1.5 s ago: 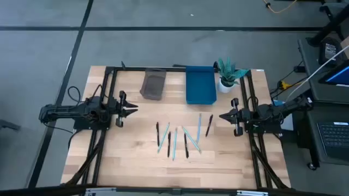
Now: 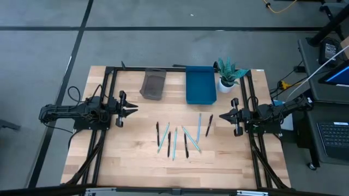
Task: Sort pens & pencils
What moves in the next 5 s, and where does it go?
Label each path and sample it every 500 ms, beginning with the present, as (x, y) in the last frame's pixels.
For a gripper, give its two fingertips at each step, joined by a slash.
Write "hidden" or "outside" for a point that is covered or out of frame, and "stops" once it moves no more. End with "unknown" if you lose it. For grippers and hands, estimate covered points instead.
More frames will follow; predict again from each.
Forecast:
robot's left gripper: (139, 107)/(138, 110) (139, 107)/(138, 110) (138, 107)/(138, 110) (132, 103)/(131, 106) (131, 104)/(130, 106) (123, 101)/(122, 104) (125, 105)/(125, 107) (118, 105)/(119, 107) (117, 106)/(119, 108) (117, 104)/(119, 105) (118, 100)/(119, 102)
robot's right gripper: (219, 116)/(219, 116) (219, 116)/(219, 116) (229, 110)/(229, 110) (236, 105)/(236, 105) (235, 104)/(235, 104) (225, 108)/(224, 108) (206, 106)/(206, 106) (205, 107)/(205, 107) (199, 114)/(199, 114) (201, 127)/(201, 127) (199, 130)/(200, 129)

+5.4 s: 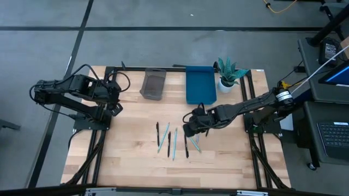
robot's right gripper: (192, 130)/(192, 130) (191, 132)/(192, 132) (194, 127)/(195, 127) (195, 126)/(197, 126) (198, 127)/(202, 126) stops

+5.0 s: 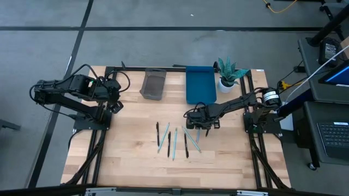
light blue pencil: (198, 128) (198, 128) (199, 128) (199, 128) (199, 127) (201, 121) (202, 107) (202, 94) (201, 86) (200, 85) (196, 87)
robot's right gripper: (197, 128)/(201, 128) (197, 128)/(200, 128) (198, 128)/(200, 128) (198, 128)/(199, 128) (200, 129)/(201, 129) (199, 120)/(200, 120) (201, 104)/(202, 104) (201, 92)/(202, 92) (200, 83)/(201, 83) (199, 83)/(201, 83) (195, 85)/(196, 85)

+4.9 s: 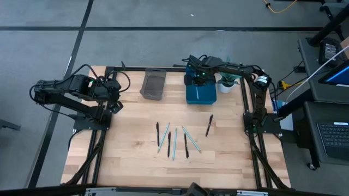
light blue pencil: (197, 87) (194, 88) (190, 90) stops
robot's right gripper: (195, 85)/(196, 85) (194, 84)/(195, 84) (192, 84)/(195, 85) (188, 72)/(190, 72) (185, 94)/(186, 93) (185, 125)/(186, 125) (191, 132)/(193, 132) (194, 134)/(195, 134) (194, 138)/(197, 136) (194, 139)/(196, 136) (192, 144)/(195, 141)

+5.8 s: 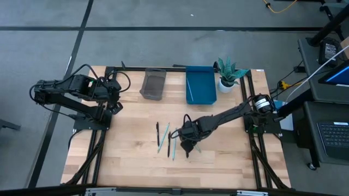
turquoise pencil: (191, 139) (191, 139) (191, 139) (191, 139) (191, 139) (191, 139) (191, 139) (192, 139) (194, 139) (197, 139) (198, 139)

